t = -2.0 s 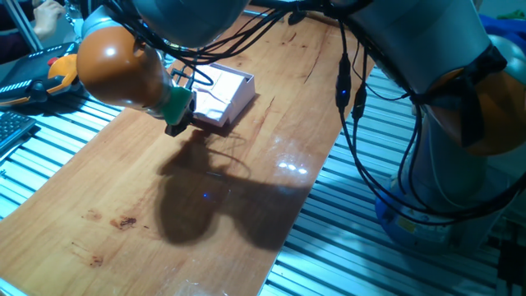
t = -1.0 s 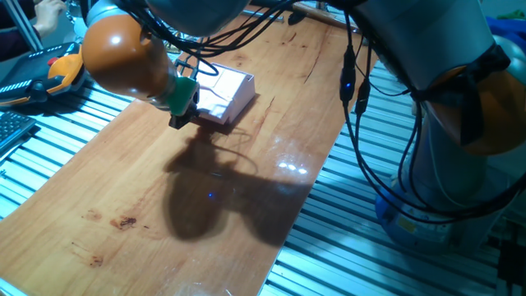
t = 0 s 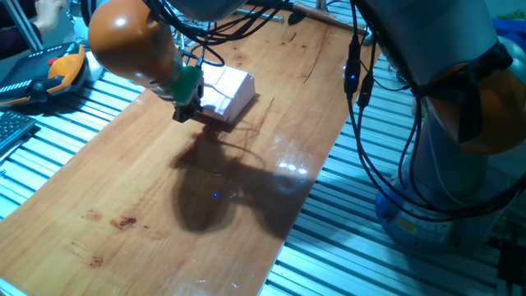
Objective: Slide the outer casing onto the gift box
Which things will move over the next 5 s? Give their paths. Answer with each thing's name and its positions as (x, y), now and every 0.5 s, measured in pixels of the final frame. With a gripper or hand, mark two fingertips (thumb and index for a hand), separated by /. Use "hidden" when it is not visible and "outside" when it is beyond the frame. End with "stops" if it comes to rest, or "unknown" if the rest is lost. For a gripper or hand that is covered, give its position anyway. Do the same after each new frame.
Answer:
human hand: (62, 3)/(67, 1) (62, 5)/(66, 2) (60, 7)/(65, 4) (60, 7)/(65, 3) (61, 5)/(66, 2) (60, 4)/(65, 2) (53, 7)/(57, 3) (47, 10)/(51, 7) stops

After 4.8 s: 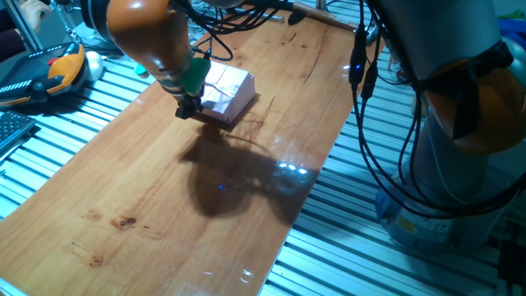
gripper: (198, 109)/(198, 109) (201, 106)/(201, 106) (203, 103)/(203, 103) (203, 102)/(203, 102) (202, 105)/(202, 105) (204, 103)/(204, 103) (204, 102)/(204, 102) (204, 100)/(204, 100) (204, 99)/(204, 99) (203, 98)/(203, 98) (198, 90)/(198, 90)

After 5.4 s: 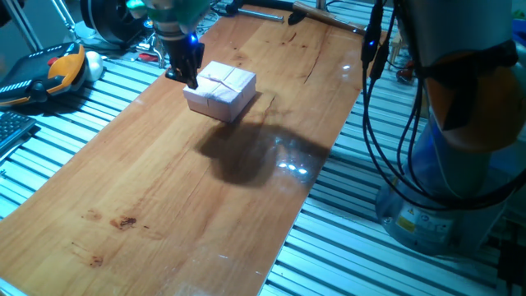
gripper: (193, 85)/(193, 85) (196, 80)/(196, 80) (201, 78)/(201, 78) stops

